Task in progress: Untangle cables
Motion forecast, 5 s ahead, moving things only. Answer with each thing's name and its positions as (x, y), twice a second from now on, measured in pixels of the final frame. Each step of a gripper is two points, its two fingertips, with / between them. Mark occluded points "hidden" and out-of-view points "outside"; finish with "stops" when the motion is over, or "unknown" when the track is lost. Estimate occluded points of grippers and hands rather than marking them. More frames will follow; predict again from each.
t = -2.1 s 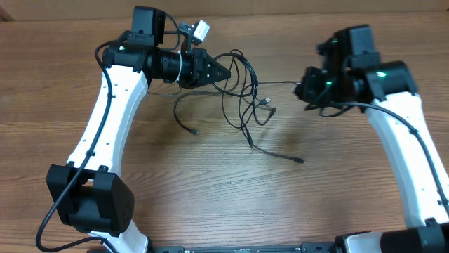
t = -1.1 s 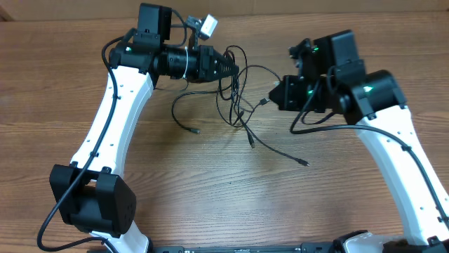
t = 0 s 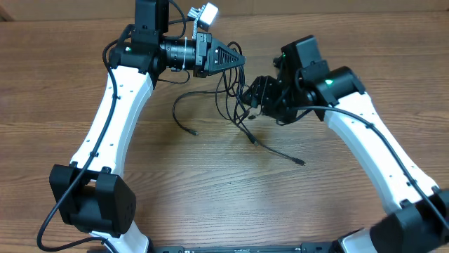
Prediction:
thin black cable with white tag: (236, 90) (231, 86) (229, 91) (227, 97) (216, 98) (180, 84) (202, 82) (224, 89) (235, 93) (241, 100) (261, 111)
long thick black cable: (221, 93) (219, 91) (214, 91) (209, 91) (198, 92) (173, 94) (196, 92) (219, 95) (227, 96) (231, 102) (234, 107)
short black cable: (246, 118) (240, 116) (233, 121) (226, 126) (217, 129) (204, 127) (210, 128) (222, 130) (229, 131) (237, 133) (256, 136)
robot's left gripper: (243, 60)/(243, 60) (241, 51)/(241, 51) (240, 47)/(240, 47) (221, 31)/(221, 31) (171, 20)/(171, 20) (157, 18)/(157, 18) (214, 32)/(214, 32) (241, 33)/(241, 32) (265, 44)/(265, 44) (265, 45)/(265, 45) (171, 5)/(171, 5)
robot's right gripper: (243, 101)/(261, 110) (232, 113)/(246, 121) (224, 125)/(235, 131) (254, 147)/(264, 151) (293, 143)/(302, 147) (330, 137)/(338, 143) (259, 116)/(275, 119) (232, 105)/(248, 106) (231, 85)/(245, 93) (238, 108)/(252, 116) (287, 134)/(298, 139)

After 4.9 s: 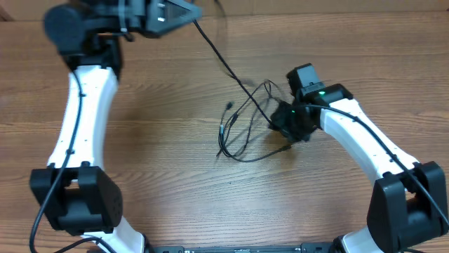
thin black cable with white tag: (256, 107) (278, 126) (267, 124) (262, 121) (258, 118) stops
long thick black cable: (235, 102) (231, 126) (228, 127) stops
short black cable: (253, 135) (269, 142) (260, 140) (253, 138) (247, 136) stops
robot's left gripper: (197, 13)/(197, 13) (150, 2)/(149, 2) (211, 49)/(211, 49) (226, 74)/(226, 74) (229, 108)/(229, 108) (202, 120)/(211, 117) (190, 108)/(204, 109) (201, 118)/(213, 120) (197, 101)/(211, 102) (197, 116)/(208, 117) (209, 108)/(209, 108)
robot's right gripper: (271, 128)/(282, 133) (294, 131)/(307, 135) (259, 105)/(285, 114) (293, 106)/(320, 122) (296, 108)/(325, 124) (294, 117)/(322, 133) (294, 118)/(322, 134) (294, 119)/(322, 134) (294, 119)/(322, 134) (294, 119)/(322, 134) (287, 115)/(314, 122)

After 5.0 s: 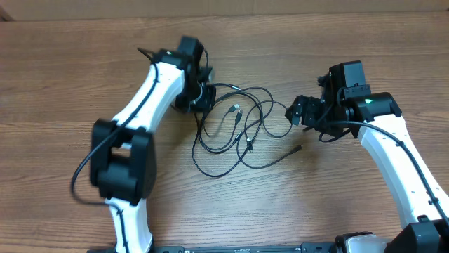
thin black cable with white tag: (256, 118) (239, 81) (224, 83) (212, 79) (235, 89) (288, 126) (303, 148) stops
long thick black cable: (227, 128) (225, 128) (225, 128) (225, 128) (227, 126) (233, 121) stops
robot's left gripper: (209, 108)/(209, 108) (208, 54)/(208, 54) (189, 63)/(189, 63) (167, 67)/(167, 67) (155, 55)/(181, 52) (170, 70)/(194, 63) (170, 73)/(197, 66) (161, 74)/(197, 66) (158, 73)/(194, 65) stops
robot's right gripper: (287, 115)/(314, 122) (272, 94)/(296, 84) (227, 118)/(246, 93) (224, 99)/(226, 97) (250, 74)/(250, 74) outside outside (361, 37)/(384, 43) (316, 90)/(336, 89) (285, 111)/(301, 106) (273, 119)/(286, 113)

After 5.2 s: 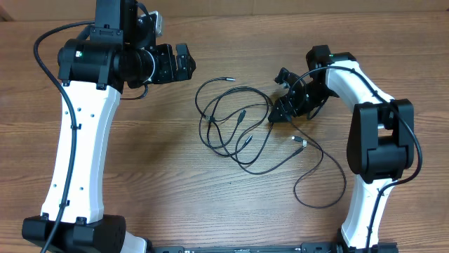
thin black cable with white tag: (303, 148) (302, 151) (300, 153) (304, 124) (333, 74) (366, 77) (399, 80) (426, 82) stops
robot's left gripper: (158, 73)/(194, 65) (158, 73)/(194, 65) (158, 73)/(194, 65) (158, 73)/(194, 65) (158, 73)/(194, 65) (158, 73)/(194, 65) (158, 73)/(194, 65) (158, 73)/(194, 65) (158, 73)/(194, 65) (158, 73)/(194, 65) (147, 70)/(182, 59)
robot's right gripper: (271, 119)/(283, 113) (270, 128)/(278, 126) (273, 136)/(273, 136) (304, 49)/(304, 49) outside outside outside (441, 29)/outside (329, 46)/(354, 60) (263, 100)/(290, 99) (219, 138)/(241, 130)

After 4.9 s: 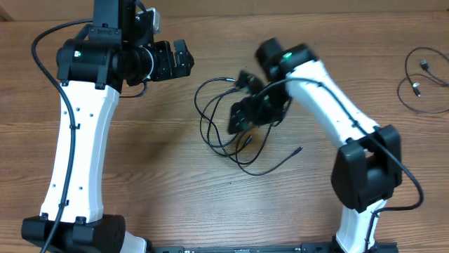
long thick black cable: (234, 119) (234, 119) (230, 121) (238, 93) (266, 71) (277, 61) (267, 48) (258, 34) (366, 96) (428, 118) (422, 123)
short black cable: (247, 136) (247, 136) (247, 136) (247, 136) (247, 136) (244, 133) (236, 125) (228, 118) (211, 119) (206, 118) (212, 116)
robot's left gripper: (154, 70)/(190, 61) (126, 77)/(155, 58) (128, 79)/(156, 61) (139, 78)/(170, 65) (150, 78)/(182, 67) (205, 87)/(231, 91) (223, 104)/(224, 105) (197, 79)/(197, 79) (150, 73)/(151, 73) (150, 71)/(150, 71) (167, 63)/(168, 63)
robot's right gripper: (228, 133)/(251, 126) (208, 143)/(223, 137) (219, 150)/(219, 150) (236, 37)/(236, 37) outside outside outside outside outside outside outside

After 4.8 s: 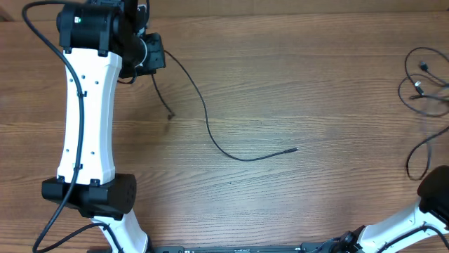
long thick black cable: (431, 128) (409, 116) stops
short black cable: (207, 116) (219, 116) (237, 88) (239, 79) (234, 70) (253, 58) (338, 37) (431, 96) (433, 155) (429, 145) (429, 150)
robot's left gripper: (155, 67)/(155, 67) (190, 63)/(190, 63) (210, 30)/(210, 30) (218, 9)/(218, 9) outside (184, 1)/outside (169, 44)/(193, 33) (171, 47)/(199, 41) (169, 50)/(198, 43) (165, 50)/(202, 42) (165, 50)/(202, 42)
robot's right gripper: outside (429, 41)/(444, 76) (310, 52)/(328, 59) (247, 74)/(254, 64) (225, 52)/(232, 40) (231, 42)/(231, 42) outside outside outside outside (343, 57)/(374, 75)

